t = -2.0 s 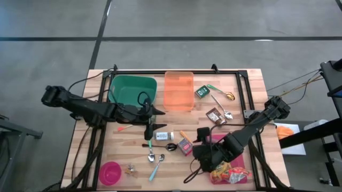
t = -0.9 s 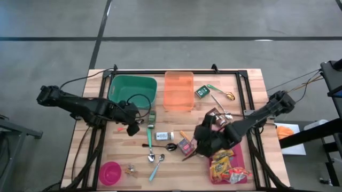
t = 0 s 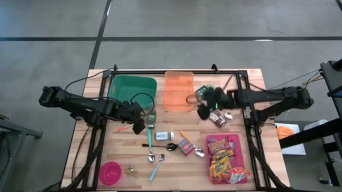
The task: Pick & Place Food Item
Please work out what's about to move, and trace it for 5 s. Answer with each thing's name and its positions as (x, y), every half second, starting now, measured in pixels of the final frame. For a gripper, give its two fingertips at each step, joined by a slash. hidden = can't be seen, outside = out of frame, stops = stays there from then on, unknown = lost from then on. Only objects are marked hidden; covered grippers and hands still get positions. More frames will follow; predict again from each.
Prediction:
robot's right gripper: (197, 106)/(202, 100) (195, 106)/(197, 98) (188, 129)/(193, 122) (182, 142)/(187, 135) (179, 145)/(182, 136) (179, 147)/(182, 139) (178, 149)/(184, 137) (181, 149)/(190, 139) (179, 148)/(187, 138) (179, 150)/(187, 139) (180, 148)/(185, 141)

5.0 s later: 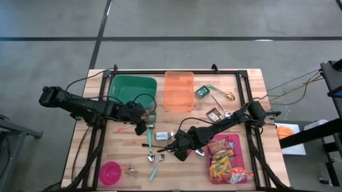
pink-lidded spice jar: (185, 147) (182, 144) (179, 140) (174, 134) (172, 130) (171, 129) (169, 128) (166, 127) (164, 126) (161, 126) (161, 124)
robot's left gripper: (144, 114)/(148, 123) (156, 118)/(159, 126) (160, 120)/(163, 126) (163, 121)/(164, 128) (167, 121)/(169, 128) (169, 121)/(170, 128) (170, 124)/(171, 130) (167, 123)/(167, 130) (165, 120)/(163, 128) (163, 123)/(159, 132) (163, 123)/(158, 132)
robot's right gripper: (180, 148)/(185, 141) (182, 148)/(185, 139) (174, 145)/(175, 135) (169, 135)/(172, 125) (168, 132)/(171, 122) (167, 132)/(169, 121) (165, 131)/(168, 121) (167, 137)/(172, 122) (175, 143)/(183, 125) (169, 134)/(176, 116) (164, 132)/(170, 114)

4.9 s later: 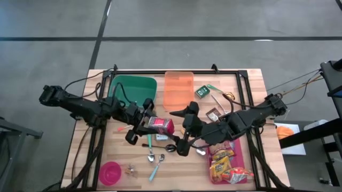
pink-lidded spice jar: (161, 125) (161, 123) (161, 121) (165, 112) (171, 98) (177, 91) (181, 95) (184, 99) (185, 100) (186, 102) (186, 103)
robot's left gripper: (163, 123)/(158, 132) (162, 122)/(158, 131) (165, 115)/(159, 133) (158, 108)/(157, 121) (146, 94)/(151, 104) stops
robot's right gripper: (164, 132)/(170, 114) (165, 128)/(168, 118) (165, 129)/(168, 119) (167, 117)/(170, 108) (173, 99)/(176, 91) (176, 91)/(179, 84) (183, 100)/(183, 93) (183, 103)/(182, 96) (185, 105)/(185, 99) stops

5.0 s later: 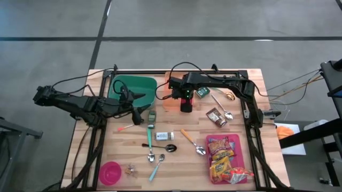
robot's right gripper: (185, 107)/(185, 97) (186, 107)/(187, 96) (180, 111)/(181, 99) (173, 137)/(172, 124) (170, 140)/(170, 128) (170, 143)/(169, 131) (170, 141)/(169, 133) (170, 140)/(170, 134) (171, 141)/(170, 135) (171, 140)/(170, 134) (173, 139)/(172, 133)

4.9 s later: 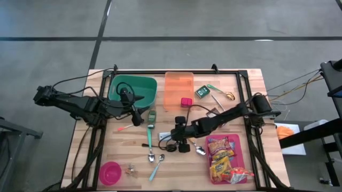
white-labelled spice bottle: (168, 136) (169, 132) (169, 120) (169, 115) (169, 113) (169, 111) (168, 111) (168, 111) (165, 111) (162, 120) (160, 122)
robot's left gripper: (145, 97)/(150, 107) (146, 101)/(151, 111) (149, 99)/(154, 105) (155, 106)/(157, 113) (161, 109)/(163, 117) (163, 107)/(165, 115) (164, 110)/(165, 116) (165, 109)/(165, 115) (161, 108)/(162, 115) (159, 115)/(158, 123) (158, 118)/(156, 126)
robot's right gripper: (173, 139)/(172, 133) (174, 135)/(173, 129) (174, 123)/(174, 117) (174, 119)/(175, 113) (174, 117)/(175, 111) (174, 116)/(175, 110) (174, 116)/(175, 110) (174, 116)/(175, 109) (173, 118)/(179, 106) (169, 127)/(173, 113) (168, 130)/(170, 115)

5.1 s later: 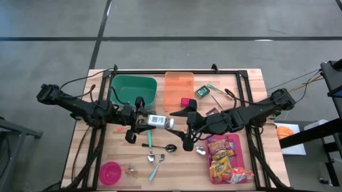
white-labelled spice bottle: (160, 122) (163, 123) (163, 123) (163, 119) (164, 109) (170, 92) (172, 87) (170, 89) hidden hidden hidden
robot's left gripper: (158, 118)/(156, 126) (160, 119)/(158, 127) (160, 118)/(158, 127) (160, 113)/(157, 131) (150, 109)/(148, 123) (147, 107)/(147, 119) (147, 107)/(147, 119) (149, 109)/(149, 121) stops
robot's right gripper: (167, 130)/(170, 115) (165, 131)/(168, 116) (166, 128)/(167, 119) (166, 126)/(168, 117) (166, 112)/(168, 104) (170, 96)/(172, 89) (171, 90)/(173, 83) (172, 93)/(173, 86) (176, 100)/(176, 94) (176, 104)/(175, 99) (179, 106)/(178, 100)

